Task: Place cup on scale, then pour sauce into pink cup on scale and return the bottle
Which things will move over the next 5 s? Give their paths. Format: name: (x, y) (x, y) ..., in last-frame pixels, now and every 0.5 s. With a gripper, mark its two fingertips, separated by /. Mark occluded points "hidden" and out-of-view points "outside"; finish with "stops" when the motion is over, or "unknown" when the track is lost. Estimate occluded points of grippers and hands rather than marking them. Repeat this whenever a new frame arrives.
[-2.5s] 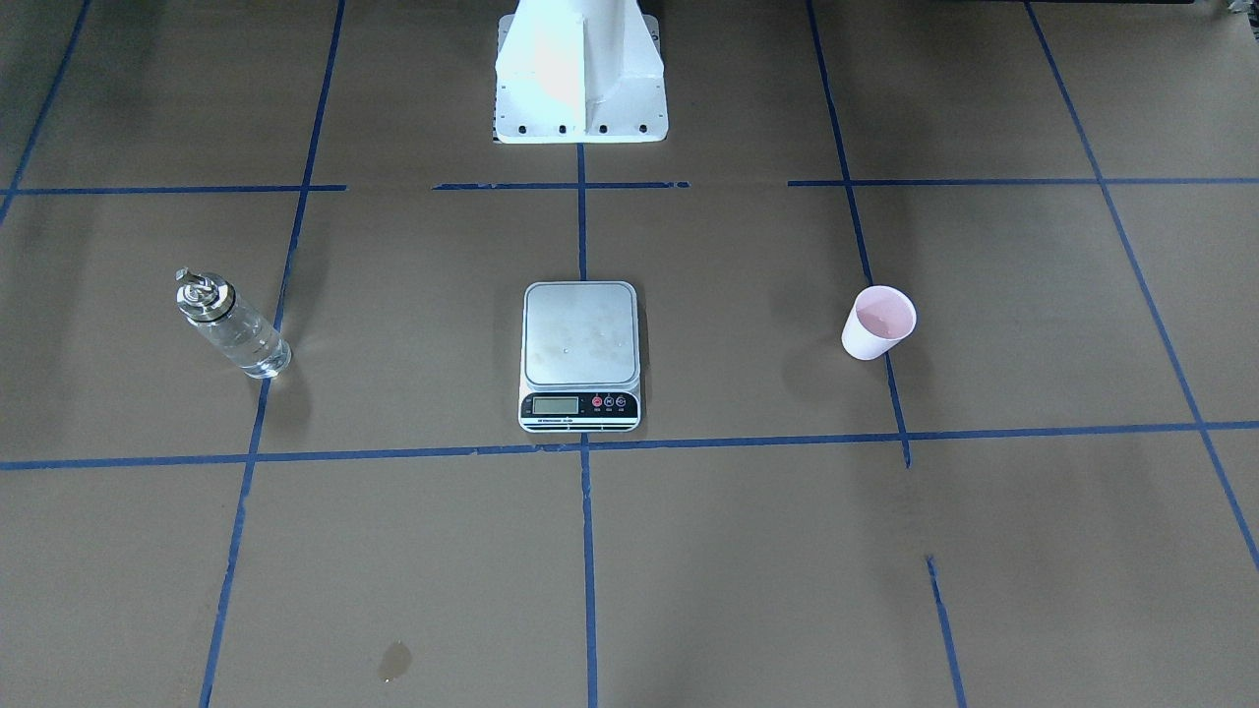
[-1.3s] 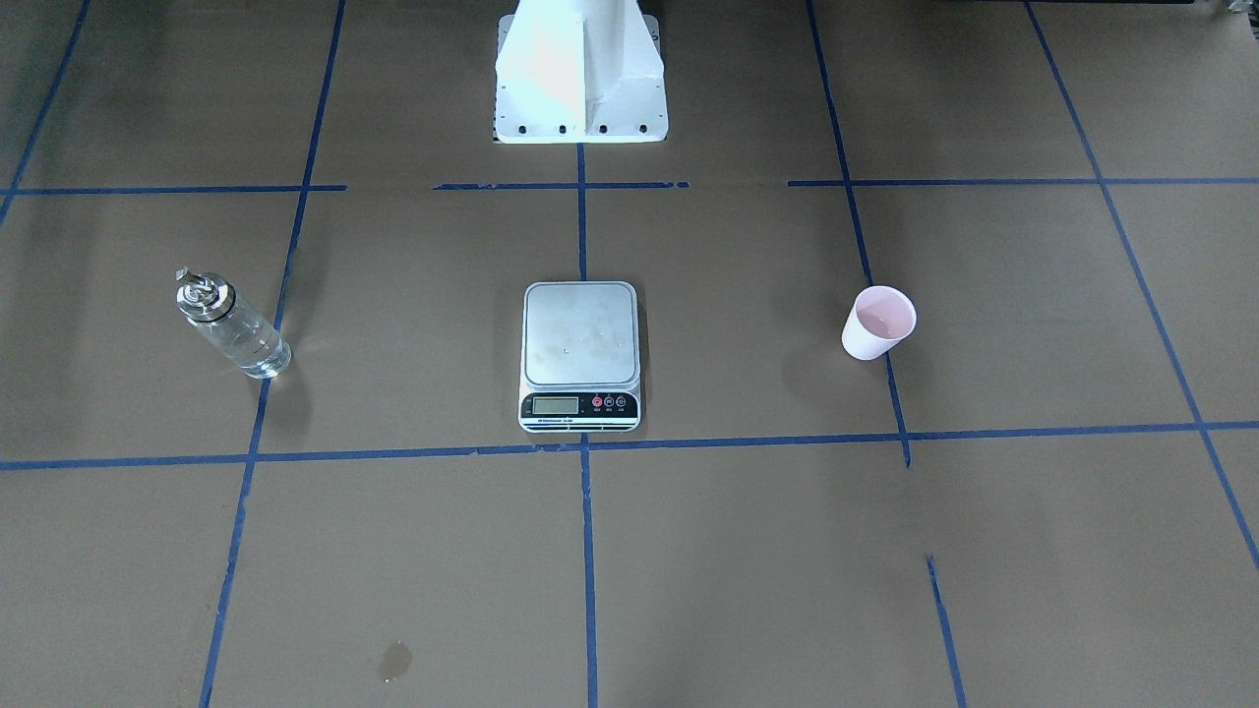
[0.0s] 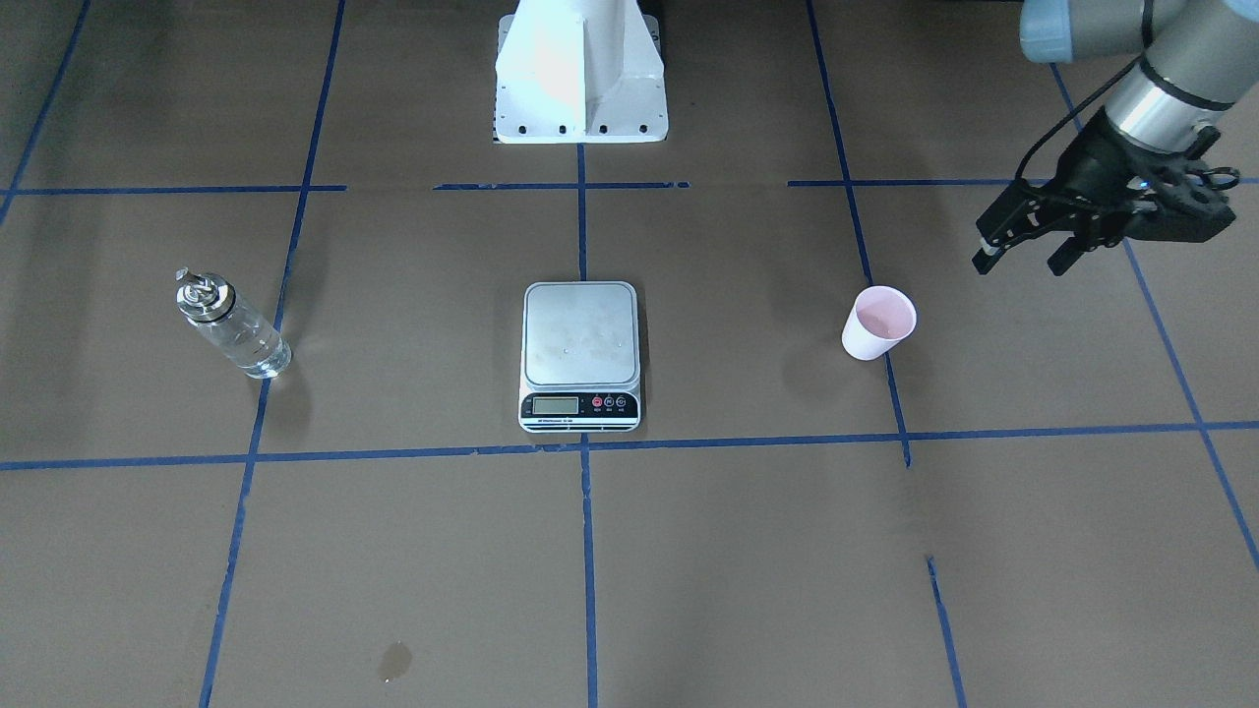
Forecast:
pink plastic cup: (877, 323) (877, 323) (877, 323) (877, 323) (877, 323) (877, 323) (877, 323) (877, 322) (868, 297) (824, 268) (732, 248)
robot's left gripper: (1054, 265)/(985, 262) (988, 281)/(921, 284) (968, 298)/(903, 301) (949, 303)/(885, 305) (942, 312)/(879, 315) (936, 315)/(878, 317) (926, 318)/(883, 319) (915, 321)/(885, 322) (898, 313)/(896, 313) (862, 265)/(860, 265) (737, 231)/(734, 231)

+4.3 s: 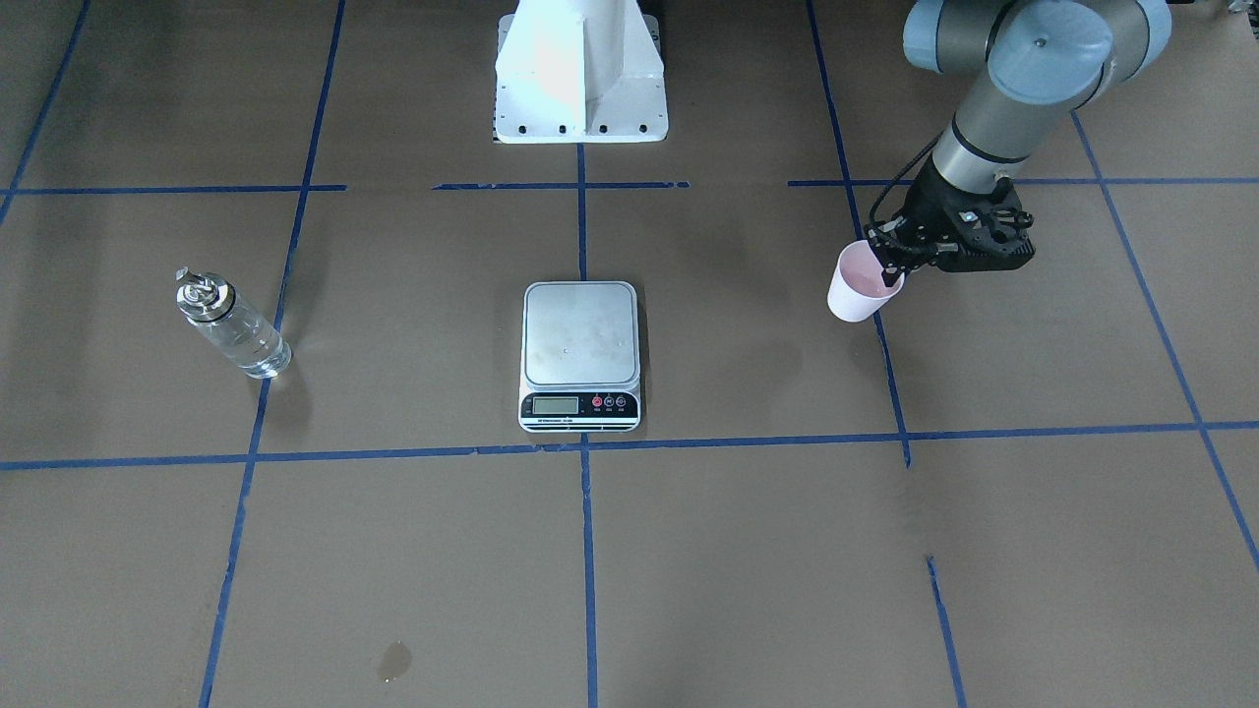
pink plastic cup: (862, 281) (759, 246) (695, 264) (636, 289) (577, 314) (572, 317) (579, 315) stops
robot's left gripper: (890, 282)/(888, 282) (791, 241)/(788, 241) (647, 236)/(645, 236) (604, 282)/(602, 283) (595, 305)/(592, 305) (608, 308)/(606, 309) (621, 301)/(595, 308) (657, 269)/(587, 281) (713, 254)/(636, 260) (858, 251)/(774, 249) (1017, 274)/(924, 269)
robot's right gripper: outside outside outside outside outside outside outside outside outside (30, 116)/outside (180, 107)/(93, 121)

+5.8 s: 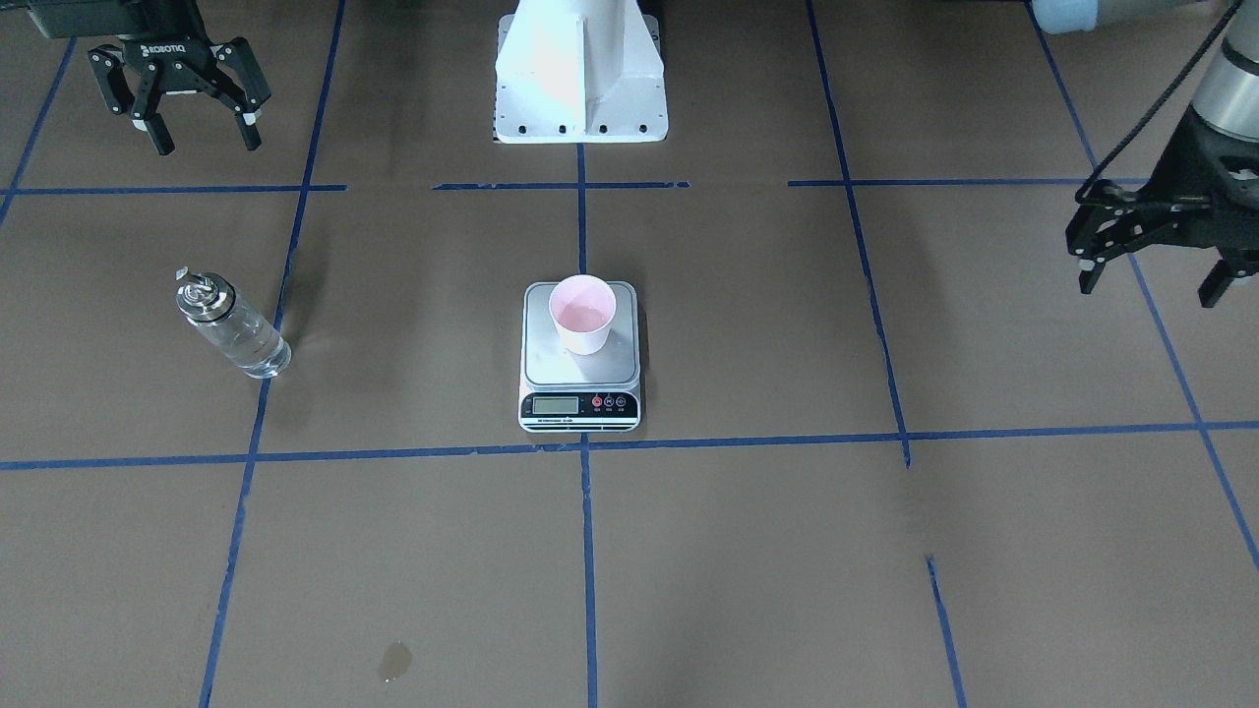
robot's left gripper: (1199, 292)/(1088, 280) outside/(1226, 261) outside outside outside outside outside stops
robot's right gripper: (255, 150)/(174, 155) (262, 160)/(180, 168) (247, 212)/(168, 223) (247, 223)/(168, 237) (254, 235)/(175, 246) (281, 252)/(203, 262) (290, 264)/(212, 275) (275, 275)/(196, 286) (272, 285)/(192, 294) (271, 301)/(190, 308) (280, 322)/(200, 328)

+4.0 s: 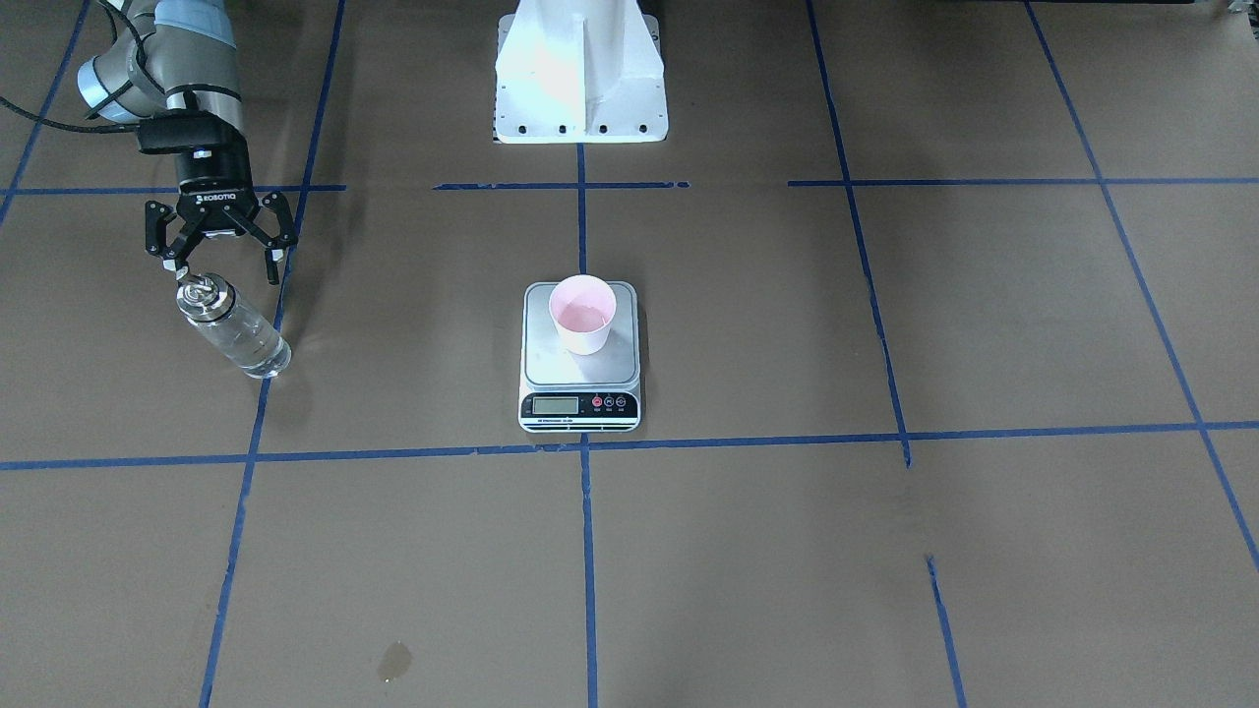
robot's right gripper: (272, 286)/(191, 295) (273, 303)/(192, 310) (279, 323)/(200, 329) (274, 327)/(194, 334) (270, 331)/(189, 337) (282, 338)/(203, 345) (285, 342)/(205, 349) (282, 344)/(205, 350) (271, 348)/(216, 354) (266, 346)/(207, 354) (258, 342)/(193, 349)

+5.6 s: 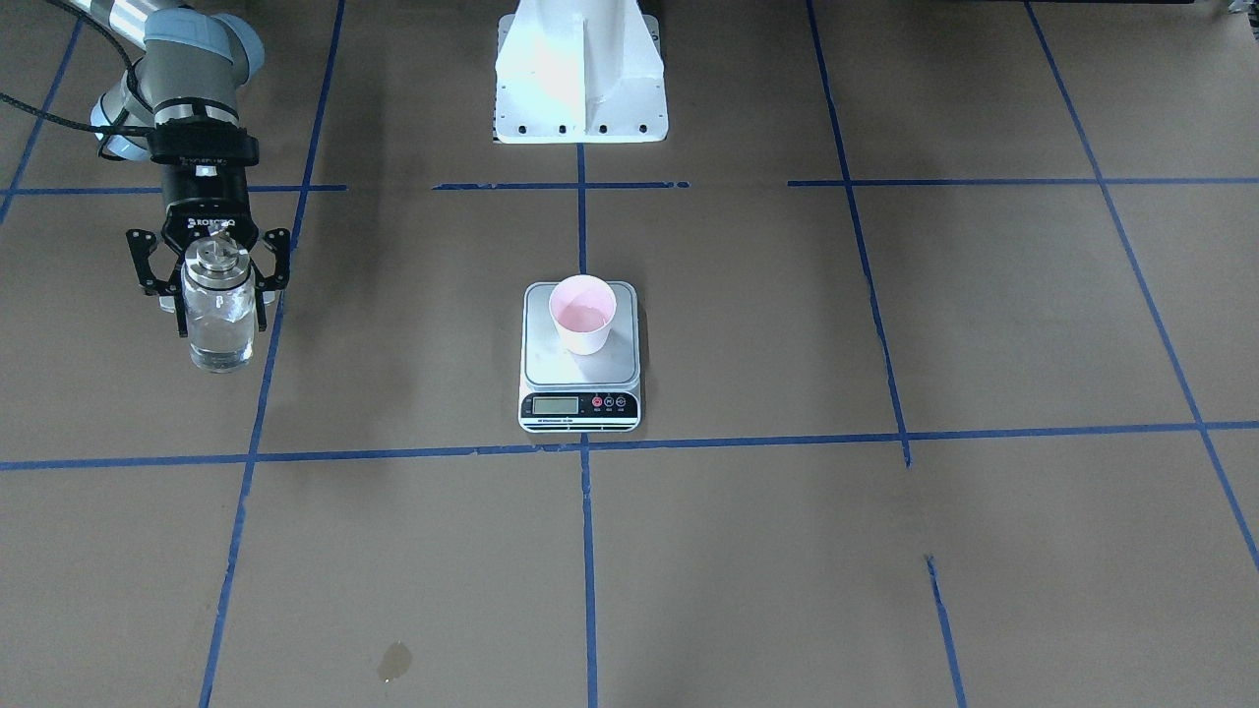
clear glass bottle with metal spout: (218, 303) (251, 288) (284, 273) (337, 292) (386, 311) (410, 313) (415, 323) (424, 326) stops
robot's right gripper: (260, 331)/(192, 336) (259, 325)/(188, 326) (319, 302)/(248, 302) (374, 325)/(313, 321) (421, 342)/(369, 336) (442, 343)/(397, 333) (437, 354)/(399, 340) (453, 358)/(421, 339) (449, 360)/(423, 338) (442, 360)/(423, 334) (440, 354)/(426, 326)

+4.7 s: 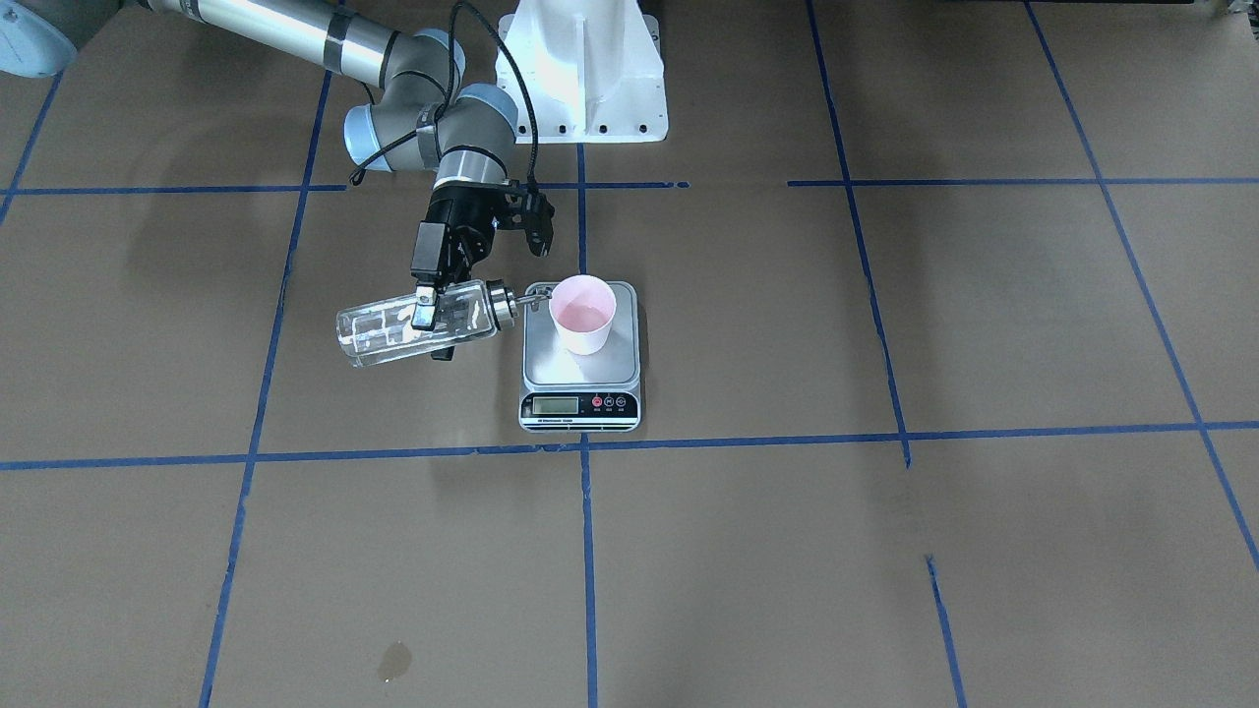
clear glass bottle with metal spout: (429, 323) (431, 314) (433, 308) (433, 307) (432, 306) (432, 306) (431, 305) (433, 299) (435, 293) (439, 286) (446, 278)
robot's right gripper: (441, 356)/(424, 330) (440, 350)/(428, 321) (441, 342)/(432, 312) (440, 342)/(431, 311) (439, 342)/(431, 311) (439, 342)/(430, 311) (439, 341)/(430, 310) (439, 340)/(430, 309) (443, 333)/(431, 301) (451, 324)/(433, 293) (465, 315)/(435, 286)

